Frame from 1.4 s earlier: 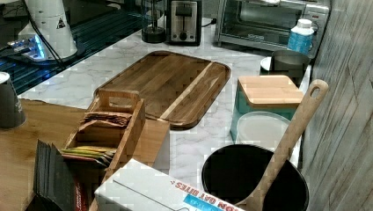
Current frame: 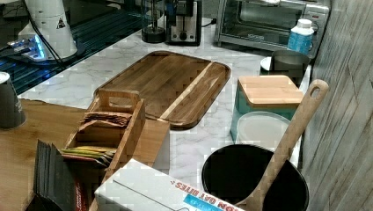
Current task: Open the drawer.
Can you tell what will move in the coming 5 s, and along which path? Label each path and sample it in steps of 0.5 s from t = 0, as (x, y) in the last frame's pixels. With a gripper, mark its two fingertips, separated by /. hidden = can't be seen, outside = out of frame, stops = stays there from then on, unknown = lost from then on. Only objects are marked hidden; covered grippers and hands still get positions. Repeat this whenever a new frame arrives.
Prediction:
wooden drawer: hidden hidden hidden hidden hidden hidden hidden hidden (69, 140) (82, 122) (96, 104)
black robot gripper: (171, 20)/(190, 16) (152, 37)/(170, 32) (130, 56)/(152, 47) (107, 74)/(133, 62) (97, 88)/(125, 76) (90, 100)/(121, 90) (87, 108)/(119, 98) (89, 110)/(120, 100) (91, 111)/(121, 101) (108, 96)/(132, 87) (125, 81)/(143, 73)

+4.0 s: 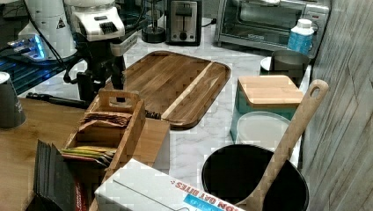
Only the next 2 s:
wooden drawer: (69, 140) (82, 122) (96, 104) (101, 97) (101, 97)
black robot gripper: (91, 111)/(121, 101) (108, 96)/(132, 87) (125, 81)/(143, 73) (132, 75)/(149, 67) (133, 75)/(150, 67)

